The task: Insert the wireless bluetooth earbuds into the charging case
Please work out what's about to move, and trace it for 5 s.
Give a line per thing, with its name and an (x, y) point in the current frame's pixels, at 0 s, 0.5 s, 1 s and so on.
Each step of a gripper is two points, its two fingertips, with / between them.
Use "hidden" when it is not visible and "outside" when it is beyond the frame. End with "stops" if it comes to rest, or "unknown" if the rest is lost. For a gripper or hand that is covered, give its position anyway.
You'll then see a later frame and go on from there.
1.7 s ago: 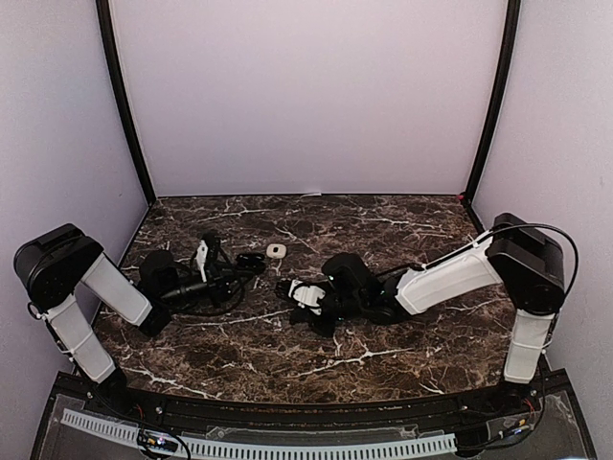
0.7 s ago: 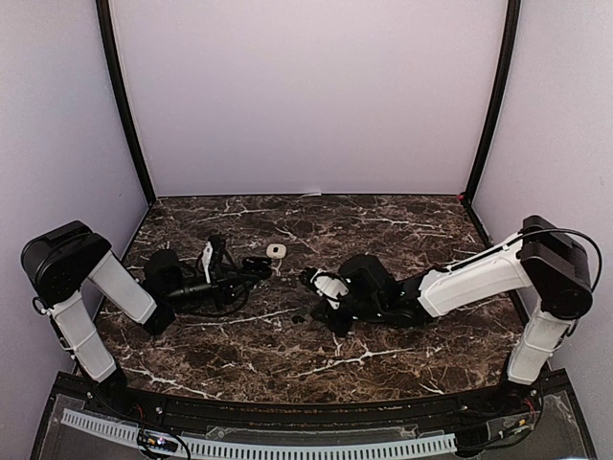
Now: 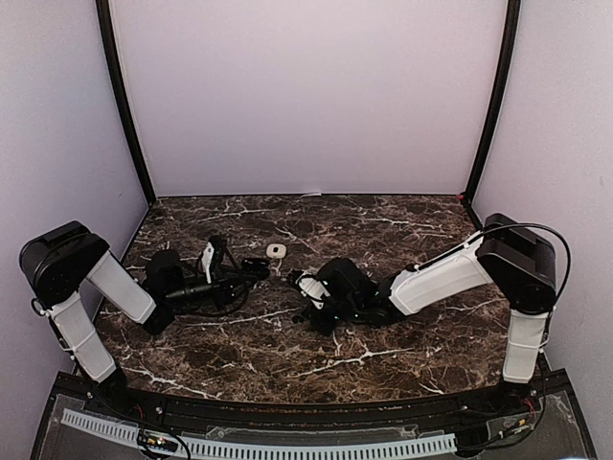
black charging case: (255, 267) (255, 267) (255, 267) (255, 267) (255, 267) (255, 268) (256, 269) (256, 269) (257, 269) (268, 282) (278, 295)
first black earbud: (297, 319) (297, 319) (296, 321) (295, 324) (294, 325) (292, 326) (291, 327) (292, 325) (295, 320) (296, 309) (295, 301)
robot's left gripper: (252, 275)/(255, 279) (252, 275)/(255, 280) (252, 275)/(256, 280) (252, 275)/(256, 280) (252, 275)/(256, 280) (252, 276)/(256, 281) (252, 277)/(256, 281) (253, 276)/(256, 281) (254, 277)/(257, 282) (263, 285)/(265, 291) (274, 300)/(273, 309)
robot's right gripper: (304, 313)/(307, 309) (299, 313)/(303, 309) (300, 318)/(302, 315) (300, 324)/(303, 320) (295, 323)/(299, 318) (293, 326)/(297, 320) (291, 329)/(295, 324) (292, 331)/(294, 329) (297, 324)/(298, 322) (306, 305)/(306, 303) (305, 306)/(305, 303)

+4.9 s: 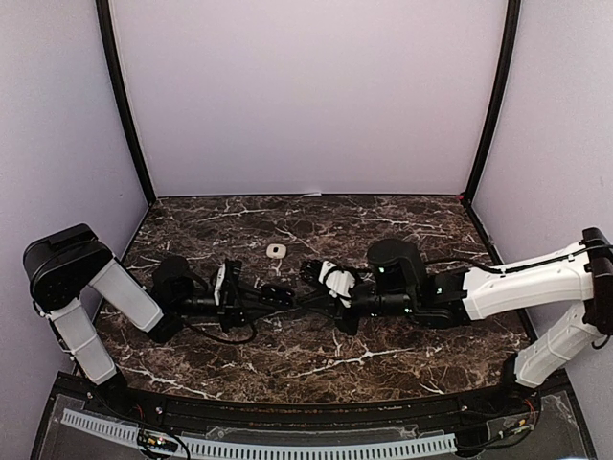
first black earbud: (296, 301) (292, 301) (287, 302) (284, 301) hidden hidden hidden hidden hidden hidden hidden
robot's right gripper: (304, 303)/(305, 301) (301, 305)/(301, 303) (299, 301)/(299, 299) (294, 301)/(295, 299) (291, 306)/(291, 303) (287, 305)/(287, 303) (287, 305)/(287, 303) (288, 305)/(288, 303) (289, 306)/(290, 304) stops

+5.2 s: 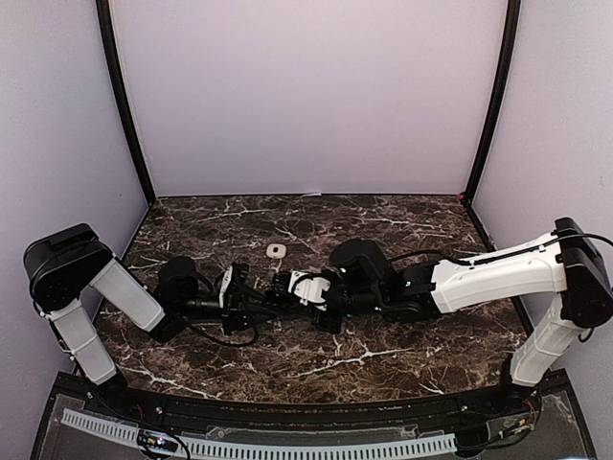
black charging case: (278, 300) (280, 301) (281, 299) (280, 297) (280, 298) (282, 298) (277, 283) (271, 273) stops
first black earbud: hidden (275, 300) (275, 298) (274, 296) hidden (277, 297) (271, 283) (265, 273) stops
robot's left gripper: (276, 305)/(276, 314) (277, 305)/(276, 313) (277, 304)/(277, 313) (278, 301)/(278, 310) (278, 304)/(278, 312) (278, 303)/(278, 312) (274, 288)/(276, 296) (266, 278)/(269, 285) stops
robot's right gripper: (291, 310)/(292, 302) (302, 296)/(302, 296) (298, 294)/(298, 294) (288, 299)/(288, 299) (288, 303)/(288, 303) (302, 291)/(304, 287) (337, 274)/(341, 269) (329, 288)/(331, 286) stops

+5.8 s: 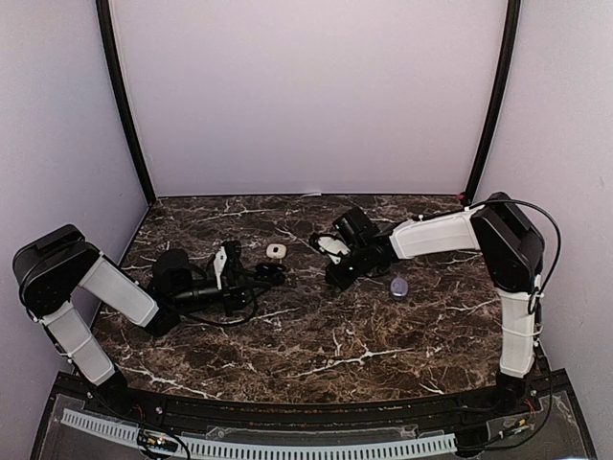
black charging case: (270, 273) (271, 275) (275, 283) (286, 295) (295, 303) (300, 311) (304, 324) (305, 331) (307, 340) (311, 349) (316, 358)
first black earbud: (264, 273) (266, 275) (269, 283) (280, 294) (289, 301) (295, 307) (299, 320) (300, 328) (302, 336) (307, 345) (312, 353)
second black earbud: (329, 281) (331, 279) (330, 273) (326, 288) (323, 308) (322, 317) (319, 322) (317, 327) (317, 336) (319, 347) (320, 358)
robot's left gripper: (266, 278)/(269, 285) (266, 280)/(269, 287) (269, 287)/(271, 295) (284, 297)/(282, 304) (290, 310)/(286, 316) (295, 317)/(291, 322) (301, 333)/(297, 337) (300, 336)/(295, 340) (304, 348)/(298, 352) (308, 359)/(301, 363) (309, 363)/(302, 367)
robot's right gripper: (328, 280)/(331, 277) (331, 276)/(331, 276) (336, 272)/(336, 272) (333, 290)/(333, 290) (333, 307)/(333, 307) (328, 321)/(328, 321) (325, 327)/(325, 327) (319, 327)/(319, 327) (323, 340)/(323, 340) (322, 355)/(322, 355) (323, 364)/(323, 364)

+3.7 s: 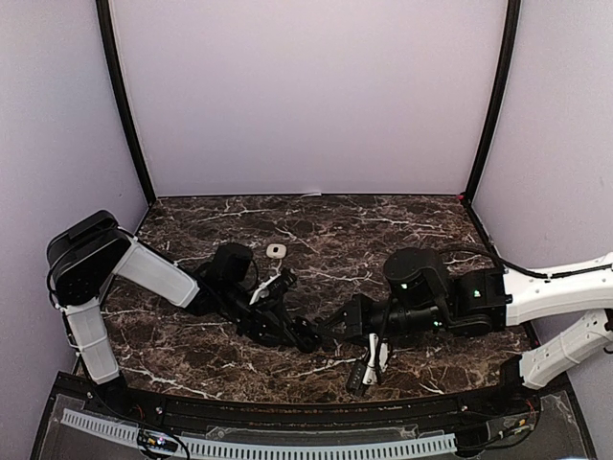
black charging case: (305, 334) (309, 344) (313, 353) (317, 362) (319, 367) (320, 375) (321, 379) (321, 382) (319, 383) (317, 377) (313, 358)
first black earbud: (300, 331) (304, 340) (309, 349) (313, 357) (315, 363) (316, 370) hidden hidden hidden hidden hidden
second black earbud: (316, 330) (318, 341) (319, 352) (321, 362) (322, 367) hidden hidden hidden hidden hidden hidden
robot's left gripper: (299, 340)/(294, 344) (308, 354)/(301, 358) (309, 362)/(302, 366) (310, 365)/(303, 369) (312, 370)/(304, 375) (314, 378)/(306, 383) (316, 380)/(308, 385) (315, 387)/(307, 392) (314, 388)/(306, 393) (315, 382)/(307, 388) (305, 327)/(302, 335)
robot's right gripper: (320, 331)/(320, 331) (324, 347)/(324, 347) (323, 362)/(323, 362) (322, 366)/(322, 366) (323, 375)/(323, 375) (324, 377)/(324, 377) (323, 380)/(323, 380) (321, 386)/(321, 386) (321, 384)/(306, 388) (320, 381)/(303, 381) (341, 363)/(335, 340)

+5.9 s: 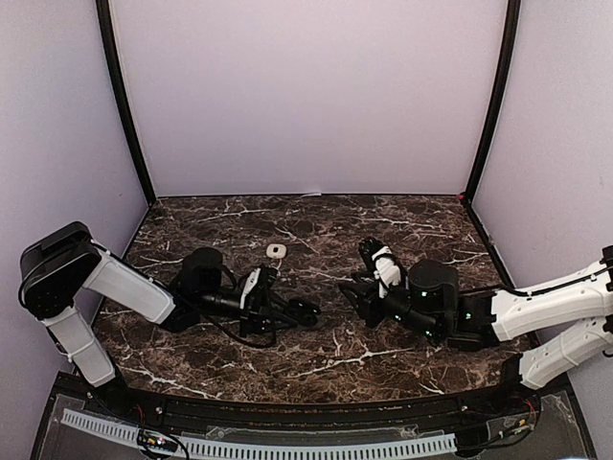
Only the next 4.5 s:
black charging case: (304, 311) (301, 307) (299, 304) (298, 305) (299, 310) (299, 312) (299, 311) (295, 291) (271, 266) (248, 253)
robot's left gripper: (298, 314)/(296, 323) (294, 309)/(293, 319) (294, 306)/(293, 316) (294, 307)/(293, 317) (295, 311)/(293, 321) (295, 311)/(294, 320) (295, 309)/(294, 318) (293, 296)/(294, 304) (250, 263)/(254, 263) (247, 261)/(251, 259)
robot's right gripper: (340, 285)/(352, 276) (333, 311)/(340, 307) (317, 316)/(317, 316) (306, 304)/(306, 304) (308, 289)/(308, 289) (325, 277)/(325, 277) (334, 277)/(343, 267) (334, 281)/(358, 257) (349, 258)/(379, 243) (357, 251)/(387, 238)

